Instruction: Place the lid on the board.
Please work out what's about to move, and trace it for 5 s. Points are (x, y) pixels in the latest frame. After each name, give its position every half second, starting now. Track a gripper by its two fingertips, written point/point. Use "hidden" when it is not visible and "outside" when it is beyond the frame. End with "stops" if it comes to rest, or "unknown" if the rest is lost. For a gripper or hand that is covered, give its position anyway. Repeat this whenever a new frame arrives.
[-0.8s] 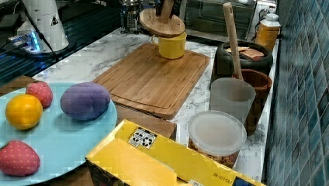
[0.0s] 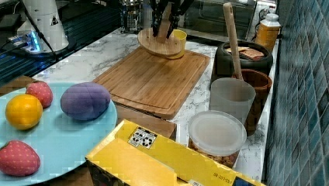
round wooden lid: (160, 41) (141, 53) (130, 65) (132, 73) (136, 79) (141, 85) stops
black robot gripper: (155, 36)/(168, 38) (134, 48)/(149, 50) (122, 59)/(137, 61) (124, 66)/(141, 68) (126, 70)/(148, 73) (128, 74)/(154, 77) (126, 74)/(154, 78) (124, 73)/(153, 78) stops

